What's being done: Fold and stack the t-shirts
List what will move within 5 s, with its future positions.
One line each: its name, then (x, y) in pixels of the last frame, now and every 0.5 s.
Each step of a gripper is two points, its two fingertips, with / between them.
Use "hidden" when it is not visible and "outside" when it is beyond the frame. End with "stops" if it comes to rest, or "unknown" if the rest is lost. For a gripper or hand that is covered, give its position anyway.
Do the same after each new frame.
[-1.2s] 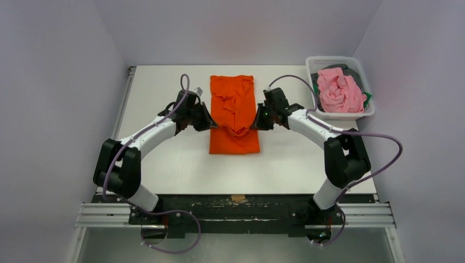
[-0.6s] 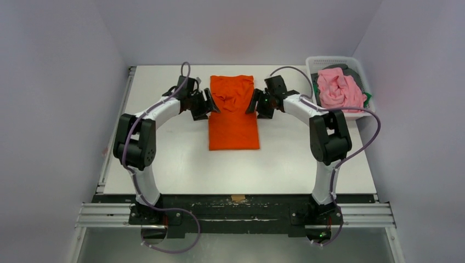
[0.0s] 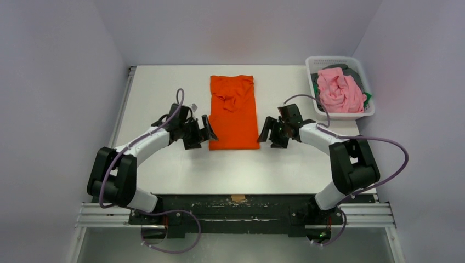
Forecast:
orange t-shirt: (233, 113) (233, 113) (233, 117) (231, 134) (229, 134) (229, 127) (228, 124) (228, 124) (228, 124) (216, 117) (181, 97)
robot's left gripper: (203, 146)/(217, 139) (209, 149)/(215, 147) (215, 148)/(215, 148) (209, 166)/(209, 166) (210, 142)/(210, 142) (207, 114)/(207, 114) (207, 105)/(211, 101) (199, 119)/(211, 110) (209, 124)/(211, 123) (201, 110)/(201, 110) (165, 87)/(165, 87)
robot's right gripper: (258, 141)/(269, 145) (257, 146)/(261, 148) (256, 149)/(256, 149) (258, 167)/(258, 167) (255, 144)/(255, 144) (256, 112)/(256, 112) (253, 102)/(257, 104) (259, 112)/(274, 117) (267, 124)/(282, 129) (270, 125)/(286, 128) (276, 122)/(292, 126)

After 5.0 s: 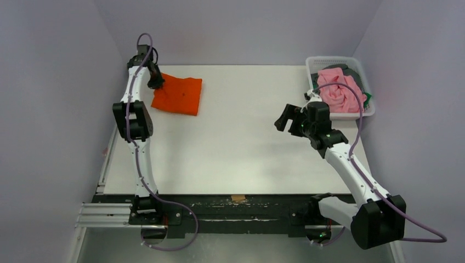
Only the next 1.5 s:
orange t-shirt: (178, 95) (159, 91) stops
robot's left gripper: (162, 87)/(162, 87) (134, 84)/(150, 77) (132, 78)/(151, 67) (181, 155)/(199, 151)
robot's right gripper: (276, 122)/(292, 127) (275, 125)/(292, 129) (281, 125)/(299, 130) (287, 149)/(306, 154)

